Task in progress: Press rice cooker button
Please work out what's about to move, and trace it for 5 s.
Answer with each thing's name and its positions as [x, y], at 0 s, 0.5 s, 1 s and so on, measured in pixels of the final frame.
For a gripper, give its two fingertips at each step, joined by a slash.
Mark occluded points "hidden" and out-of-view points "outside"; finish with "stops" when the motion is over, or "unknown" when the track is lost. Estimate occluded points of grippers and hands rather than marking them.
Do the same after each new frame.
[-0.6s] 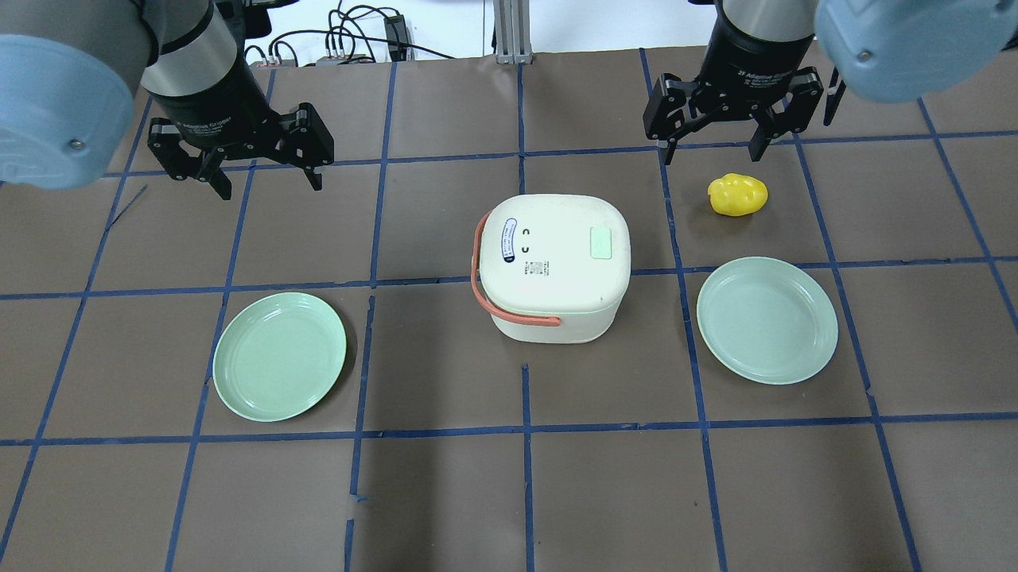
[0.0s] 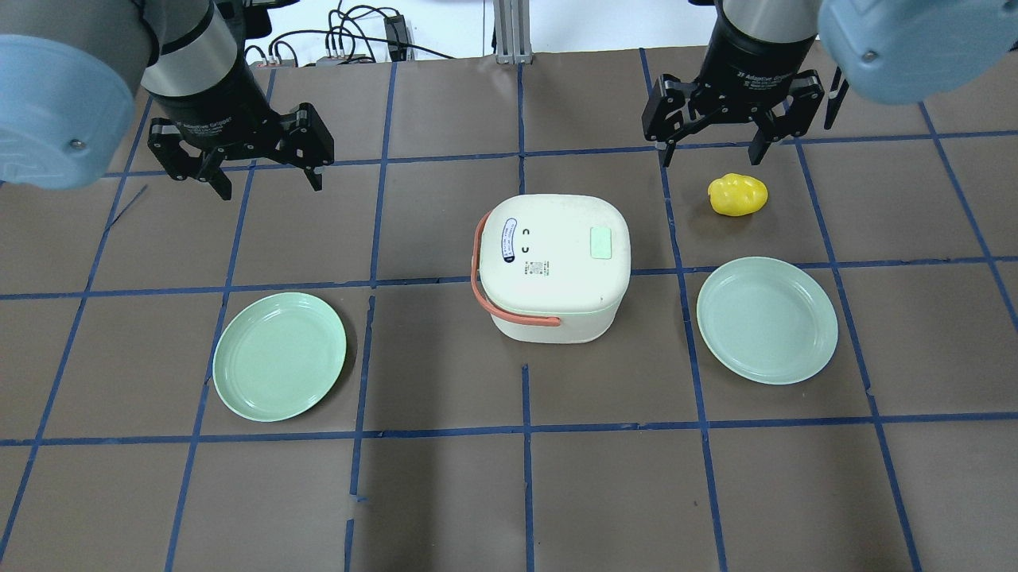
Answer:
robot's right gripper: [667, 160]/[749, 158] [666, 170]/[749, 169] [660, 173]/[742, 174] [647, 176]/[705, 180] [624, 181]/[634, 183] [583, 192]/[588, 193] [584, 225]/[585, 225] [595, 238]/[596, 238] [600, 240]/[600, 241] stops

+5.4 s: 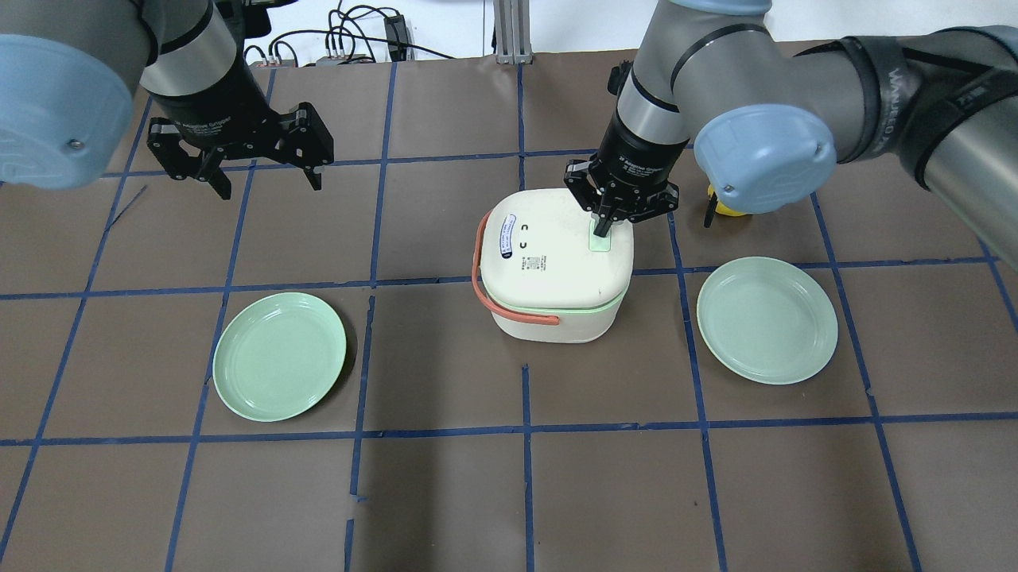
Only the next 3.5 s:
robot's right gripper: [600, 231]/[601, 232] [601, 187]/[604, 188] [628, 153]/[637, 155] [642, 152]/[673, 154] [677, 160]/[763, 158] [704, 183]/[791, 181] stops

